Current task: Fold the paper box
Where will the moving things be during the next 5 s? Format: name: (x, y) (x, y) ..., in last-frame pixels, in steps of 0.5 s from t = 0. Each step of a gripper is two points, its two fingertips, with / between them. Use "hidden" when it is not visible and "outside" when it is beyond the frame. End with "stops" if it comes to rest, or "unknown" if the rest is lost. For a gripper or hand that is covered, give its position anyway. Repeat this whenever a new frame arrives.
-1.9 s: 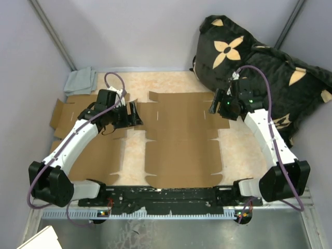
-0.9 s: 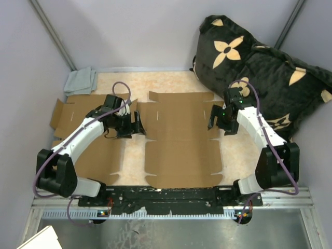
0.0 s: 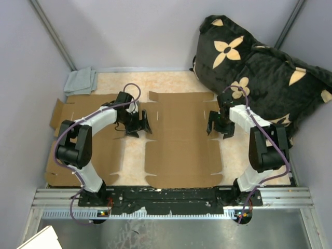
robot's left gripper: (139, 136)/(151, 132) (145, 132)/(153, 129) (151, 126)/(158, 123) (158, 128)/(165, 126) (159, 127)/(166, 124) (144, 130)/(154, 128) (143, 136)/(153, 132) (148, 133)/(157, 129) (153, 129)/(162, 124) (155, 131)/(163, 127) (156, 132)/(164, 128)
robot's right gripper: (209, 135)/(223, 138) (211, 133)/(219, 134) (206, 128)/(212, 129) (197, 127)/(203, 128) (197, 124)/(205, 125) (211, 131)/(222, 133) (205, 129)/(214, 131) (201, 127)/(210, 129) (196, 125)/(204, 127) (190, 128)/(198, 130) (188, 130)/(192, 130)

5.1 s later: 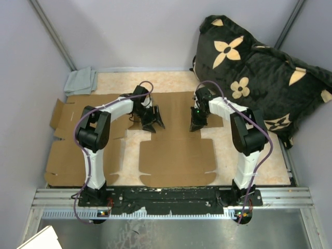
robot's left gripper: (156, 132)/(164, 128) (156, 132)/(165, 128) (141, 123)/(151, 118) (128, 119)/(138, 113) (127, 120)/(137, 115) (127, 121)/(137, 115) (129, 121)/(136, 117) (132, 116)/(135, 114) (136, 120)/(140, 118) (137, 114)/(137, 114) (137, 113)/(137, 113)
robot's right gripper: (190, 131)/(191, 131) (193, 130)/(194, 130) (201, 119)/(207, 119) (207, 115)/(219, 118) (213, 118)/(228, 122) (211, 119)/(225, 123) (210, 119)/(223, 123) (210, 119)/(223, 123) (210, 119)/(222, 123) (209, 119)/(221, 123) (207, 121)/(220, 123)

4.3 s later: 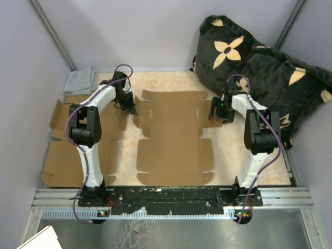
brown cardboard box blank: (175, 137) (174, 134) (173, 131) (171, 129) (169, 126) (168, 125) (167, 125) (165, 126) (164, 128) (163, 131) (159, 140)
robot's left gripper: (137, 114)/(137, 114) (138, 111)/(138, 111) (136, 113)/(136, 113) (133, 114)/(133, 114) (131, 114)/(131, 114) (128, 113)/(128, 113) (128, 115)/(128, 115) (129, 116)/(129, 116) (129, 116)/(129, 116) (127, 117)/(129, 117) (118, 81)/(132, 83)
robot's right gripper: (209, 119)/(222, 123) (208, 122)/(221, 125) (208, 112)/(222, 114) (207, 95)/(222, 96) (202, 110)/(215, 111) (203, 110)/(216, 111) (197, 101)/(206, 101) (202, 99)/(203, 99) (198, 104)/(199, 104) (197, 106)/(197, 106) (199, 117)/(199, 117)

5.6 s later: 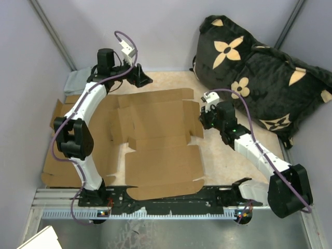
brown cardboard box blank: (159, 142) (159, 143) (160, 144) (169, 136) (169, 131) (165, 125) (165, 125) (165, 125) (169, 126) (175, 130) (172, 131)
robot's left gripper: (144, 74)/(152, 80) (150, 81)/(158, 88) (152, 93)/(157, 97) (158, 94)/(158, 94) (163, 92)/(163, 92) (160, 88)/(160, 88) (159, 88)/(159, 88) (159, 89)/(159, 89) (162, 90)/(162, 90) (166, 92)/(166, 92) (166, 95)/(167, 97)
robot's right gripper: (199, 117)/(199, 117) (199, 119)/(199, 118) (199, 119)/(199, 119) (199, 113)/(209, 109) (204, 87)/(217, 85) (205, 82)/(219, 77) (197, 89)/(208, 81) (200, 89)/(203, 88) (198, 98)/(199, 98) (197, 103)/(197, 103) (198, 106)/(198, 106)

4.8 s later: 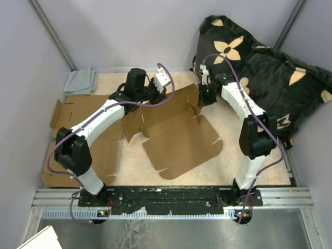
robot's left gripper: (166, 95)/(167, 97) (165, 96)/(167, 99) (164, 96)/(168, 103) (164, 97)/(169, 105) (154, 66)/(159, 68) (164, 90)/(167, 93) (164, 96)/(167, 99) stops
robot's right gripper: (198, 106)/(198, 106) (198, 106)/(199, 106) (198, 106)/(199, 106) (198, 107)/(199, 107) (198, 107)/(199, 107) (197, 107)/(198, 107) (197, 107)/(198, 107) (190, 106)/(197, 106) (199, 101)/(206, 99) (205, 90)/(212, 88) (200, 101)/(205, 97)

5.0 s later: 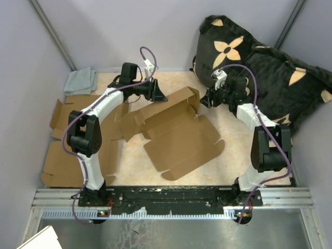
robot's left gripper: (165, 98)/(167, 100) (165, 98)/(167, 100) (166, 98)/(168, 100) (163, 98)/(164, 98) (161, 97)/(162, 97) (161, 99)/(162, 99) (163, 95)/(165, 95) (166, 97)/(167, 97) (166, 98)/(167, 98) (165, 97)/(166, 97) (144, 86)/(147, 85)
robot's right gripper: (199, 101)/(205, 97) (196, 104)/(201, 100) (189, 107)/(195, 101) (186, 107)/(191, 102) (185, 105)/(188, 102) (185, 101)/(185, 101) (191, 107)/(191, 107) (184, 113)/(188, 111) (183, 109)/(185, 108) (186, 106)/(187, 106) (201, 108)/(201, 108)

